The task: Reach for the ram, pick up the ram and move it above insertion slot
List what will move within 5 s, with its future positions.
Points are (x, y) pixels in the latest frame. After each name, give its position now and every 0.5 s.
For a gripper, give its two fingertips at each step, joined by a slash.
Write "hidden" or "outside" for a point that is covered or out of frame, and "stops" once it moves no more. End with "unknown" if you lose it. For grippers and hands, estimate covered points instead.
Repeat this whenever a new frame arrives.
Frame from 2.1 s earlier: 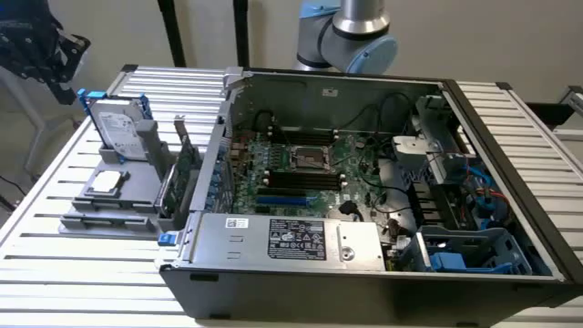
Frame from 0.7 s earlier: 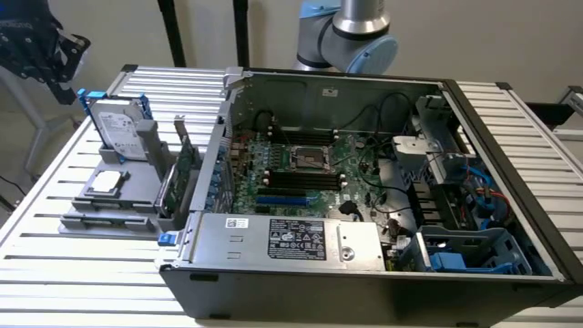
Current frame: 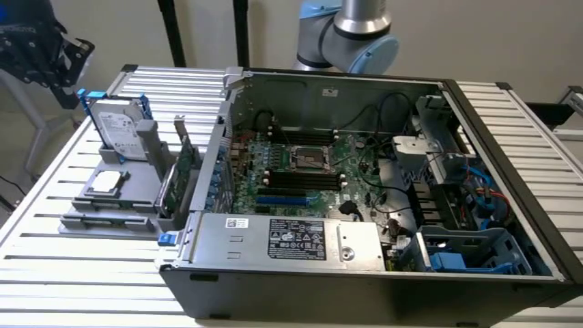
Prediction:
black robot gripper: (68, 108)/(74, 105) (68, 116)/(74, 112) (69, 124)/(74, 120) (70, 131)/(76, 128) (72, 136)/(78, 132) (73, 138)/(78, 134) stops

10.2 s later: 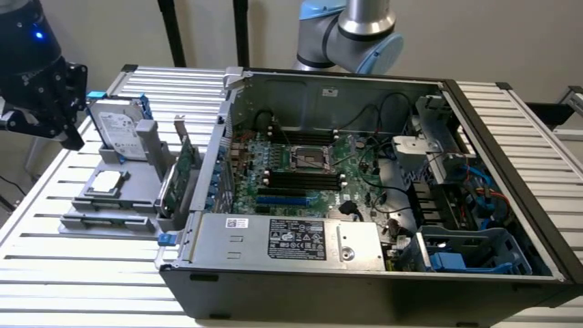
black robot gripper: (74, 149)/(80, 146) (73, 151)/(81, 145) (71, 154)/(83, 143) (71, 159)/(86, 145) (73, 164)/(88, 149) (76, 169)/(90, 153) (79, 173)/(93, 158) (81, 178)/(95, 163) (84, 184)/(97, 168) (86, 190)/(98, 174) (88, 196)/(100, 180)

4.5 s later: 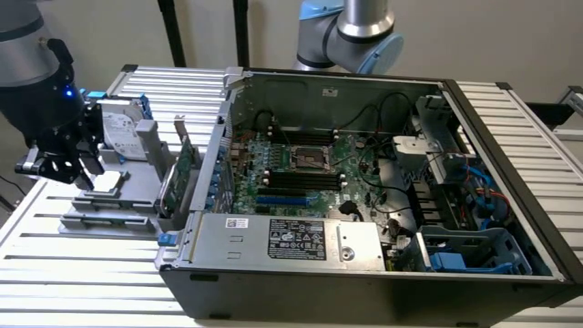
black robot gripper: (86, 190)/(98, 174) (88, 196)/(100, 180) (90, 201)/(101, 186) (92, 207)/(103, 191) (93, 211)/(104, 195) (96, 215)/(106, 199) (99, 219)/(108, 202) (101, 222)/(110, 205) (103, 224)/(112, 208) (104, 225)/(113, 210) (106, 226)/(115, 211)

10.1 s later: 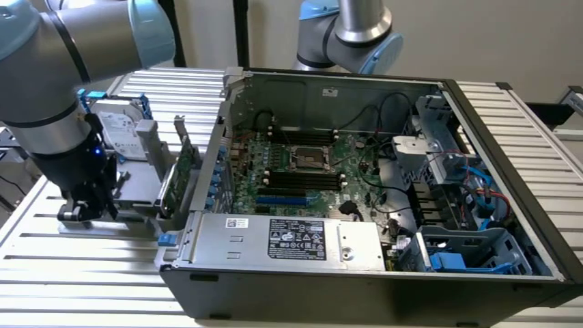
green RAM stick: (103, 218) (99, 211) (98, 203) (98, 195) (103, 184) (108, 174) (114, 162) (119, 150) (128, 140) (140, 133) (157, 133)
black robot gripper: (108, 219)/(111, 215) (105, 211)/(107, 207) (104, 203)/(106, 199) (105, 195)/(108, 191) (111, 184)/(113, 181) (117, 174)/(119, 170) (124, 163)/(126, 160) (131, 152)/(133, 148) (140, 142)/(143, 138) (151, 135)/(154, 131) (168, 135)/(171, 131)

